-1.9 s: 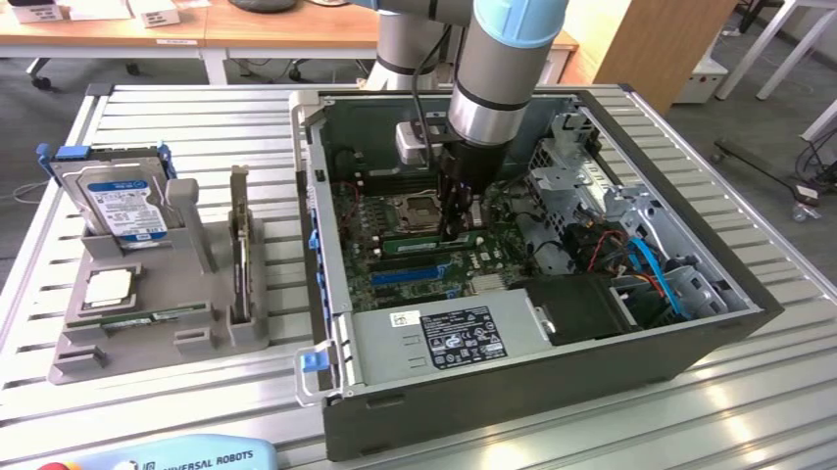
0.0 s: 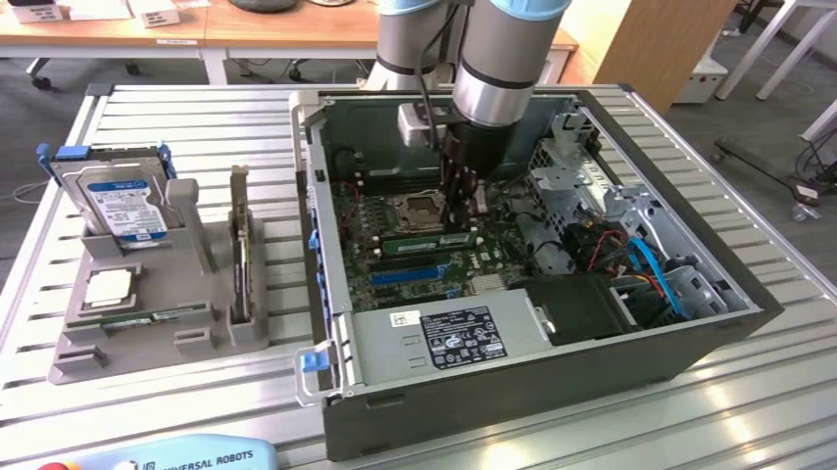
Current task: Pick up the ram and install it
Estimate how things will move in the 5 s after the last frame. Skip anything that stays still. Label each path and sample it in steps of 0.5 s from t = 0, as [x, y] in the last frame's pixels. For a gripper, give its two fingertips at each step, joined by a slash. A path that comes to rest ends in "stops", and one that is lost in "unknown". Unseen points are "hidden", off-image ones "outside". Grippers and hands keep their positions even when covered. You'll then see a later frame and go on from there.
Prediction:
gripper: [448, 224]/[450, 229] [449, 220]/[451, 225] [450, 216]/[452, 222] [450, 216]/[452, 221] [450, 216]/[452, 221] [450, 216]/[452, 221] [451, 218]/[451, 218] [451, 218]/[451, 218] [451, 218]/[451, 218] [455, 218]/[455, 218] [462, 217]/[462, 217]

